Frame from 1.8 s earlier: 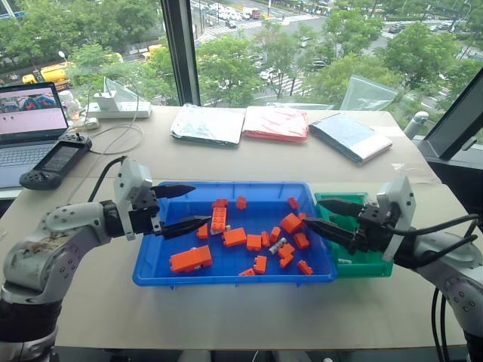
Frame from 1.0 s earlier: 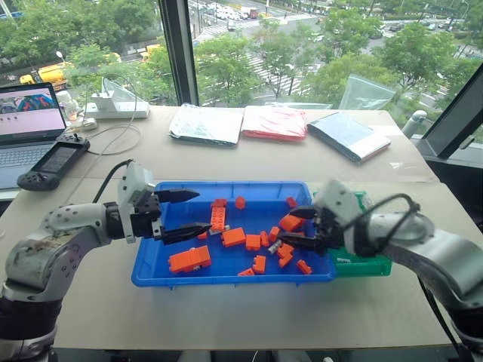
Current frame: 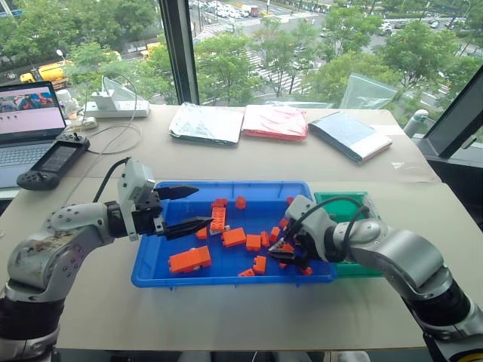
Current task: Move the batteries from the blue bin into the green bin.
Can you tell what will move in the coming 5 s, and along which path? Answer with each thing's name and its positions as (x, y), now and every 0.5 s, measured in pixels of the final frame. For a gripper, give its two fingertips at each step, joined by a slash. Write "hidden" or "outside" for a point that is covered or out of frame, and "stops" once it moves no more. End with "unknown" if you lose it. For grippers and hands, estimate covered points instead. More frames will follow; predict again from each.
grey battery: (278, 246) (279, 246) (280, 247) hidden hidden hidden hidden (294, 250) stops
right gripper: (282, 235)/(268, 253) (282, 237)/(269, 251) (282, 240)/(271, 249) (284, 242)/(274, 250) (287, 243)/(278, 252) (287, 243)/(279, 252) (288, 243)/(280, 252) (292, 226)/(288, 232) (292, 233)/(291, 247) (292, 243)/(291, 259) (291, 244)/(291, 252)

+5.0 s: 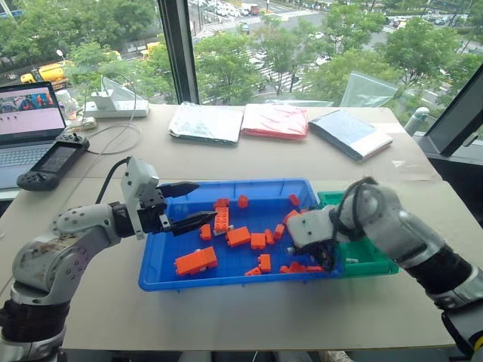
grey battery: (295, 246) (352, 208) hidden hidden hidden hidden hidden hidden hidden hidden hidden
grey battery: (224, 230) (224, 230) (221, 230) (218, 231) (217, 231) (217, 231) (217, 231) (216, 231) (213, 231) stops
grey battery: (202, 262) (202, 262) (200, 262) (197, 262) (196, 262) (196, 262) (196, 262) (195, 263) stops
orange eight-stud brick: (222, 219) (222, 219) (219, 219) (217, 219) (216, 219) (216, 219) (215, 219) (214, 218) stops
large orange brick: (196, 261) (196, 261) (194, 262) (191, 262) (190, 262) (190, 262) (190, 262) (189, 263) (186, 264) stops
blue plastic bin: (239, 234) (239, 234) (237, 234) (234, 235) (233, 235) (233, 235) (233, 235) (232, 235) (229, 235) stops
green plastic bin: (360, 234) (360, 234) (358, 232) (355, 230) (354, 229) (354, 229) (354, 229) (352, 228) (348, 227) stops
left gripper: (200, 186)/(217, 213) (195, 189)/(212, 217) (182, 184)/(200, 212) (168, 189)/(186, 215) (155, 194)/(174, 219) (149, 198)/(168, 223) (147, 200)/(166, 226) (148, 202)/(166, 228) (154, 202)/(172, 228) (162, 201)/(179, 227) (166, 201)/(182, 227)
right gripper: (291, 244)/(291, 252) (350, 209)/(346, 216) (338, 170)/(321, 188) (268, 191)/(252, 214) (225, 196)/(212, 221) (215, 194)/(200, 219) (213, 201)/(199, 224) (215, 188)/(198, 211) (214, 174)/(215, 203) (200, 193)/(229, 213) (195, 215)/(225, 221)

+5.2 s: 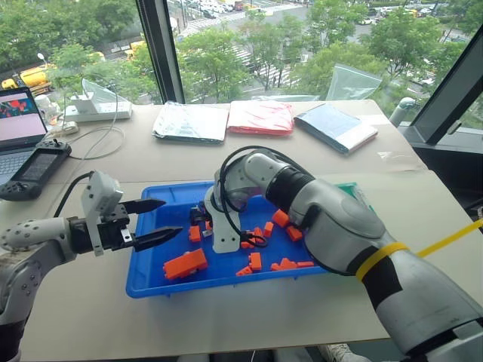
grey battery: (212, 231) (212, 229) (213, 228) (214, 228) (216, 228) (215, 228) (213, 229) (251, 160) (340, 184) (338, 221) (333, 228)
orange eight-stud brick: (211, 217) (232, 218) (254, 219) (260, 230) (260, 226) (258, 227) (258, 227) (262, 228) (261, 227) (257, 226) hidden
left gripper: (167, 202)/(183, 228) (170, 199)/(185, 224) (172, 195)/(188, 220) (172, 194)/(187, 219) (170, 195)/(187, 221) (169, 196)/(186, 222) (170, 195)/(187, 221) (174, 197)/(191, 222) (178, 198)/(194, 223) (171, 200)/(187, 226) (153, 205)/(170, 233)
right gripper: (198, 220)/(223, 222) (223, 217)/(242, 223) (248, 213)/(260, 224) (238, 221)/(249, 237) (216, 217)/(219, 237) (211, 222)/(212, 234) (211, 225)/(211, 234) (249, 158)/(246, 166) (340, 183)/(335, 189) (333, 169)/(315, 187) (256, 180)/(247, 205)

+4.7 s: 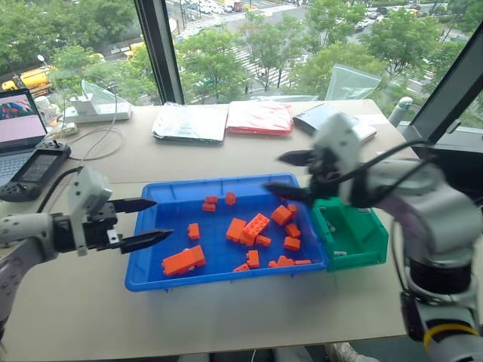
large orange brick: (184, 260) (186, 260) (188, 259) (187, 246) (200, 225) (229, 215) hidden hidden hidden hidden hidden
blue plastic bin: (226, 231) (228, 231) (230, 231) (231, 231) (231, 231) (231, 231) (231, 231) (231, 233) (230, 234) (229, 238) (224, 244)
green plastic bin: (346, 226) (349, 227) (351, 228) (352, 228) (352, 228) (352, 228) (352, 228) (351, 230) (349, 232) (345, 236) (337, 240)
left gripper: (157, 203)/(174, 231) (151, 206)/(168, 235) (145, 209)/(162, 238) (145, 208)/(162, 238) (147, 206)/(164, 237) (149, 205)/(167, 234) (150, 203)/(168, 232) (152, 203)/(169, 232) (153, 204)/(170, 232) (155, 204)/(172, 232) (157, 203)/(174, 232)
right gripper: (277, 158)/(263, 186) (242, 195)/(236, 218) (207, 231)/(210, 251) (194, 235)/(196, 254) (205, 210)/(200, 233) (216, 198)/(210, 226) (185, 222)/(194, 253) (184, 230)/(202, 256) (183, 238)/(210, 258) (184, 238)/(219, 258) (186, 226)/(227, 254)

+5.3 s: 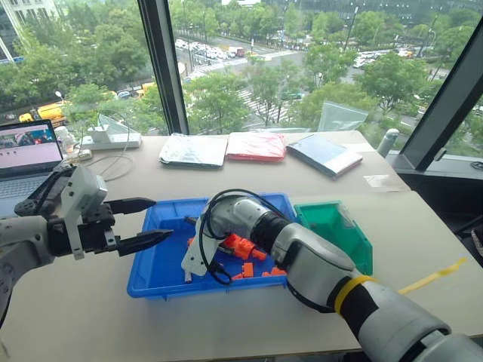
grey battery: (188, 271) (186, 269) (184, 267) (184, 267) (184, 267) (182, 265) (184, 265) (192, 263) (268, 240) (344, 216) (353, 241)
orange eight-stud brick: (248, 244) (249, 238) (250, 233) (250, 233) (250, 233) hidden hidden hidden hidden (260, 228) (260, 228)
large orange brick: hidden hidden hidden hidden hidden (217, 215) (218, 215) (222, 215) (226, 214) (230, 214) (231, 213)
blue plastic bin: (220, 245) (219, 242) (217, 238) (217, 238) (217, 238) (215, 238) (217, 238) (220, 237) (222, 236) stops
green plastic bin: (334, 241) (338, 235) (341, 230) (341, 230) (341, 230) (337, 229) (337, 229) (341, 231) (345, 232) (349, 234) (350, 234)
left gripper: (157, 202)/(174, 231) (160, 200)/(176, 228) (164, 199)/(178, 228) (158, 203)/(174, 230) (157, 207)/(174, 234) (159, 199)/(176, 226) (159, 199)/(176, 226) (160, 200)/(177, 227) (175, 205)/(189, 234) (190, 209)/(201, 241) (194, 210)/(204, 243)
right gripper: (184, 219)/(230, 254) (180, 233)/(205, 260) (169, 256)/(171, 266) (162, 251)/(169, 277) (164, 250)/(173, 277) (172, 255)/(186, 281) (177, 256)/(183, 279) (185, 254)/(188, 278) (264, 230)/(259, 250) (343, 206)/(329, 222) (354, 187)/(333, 209)

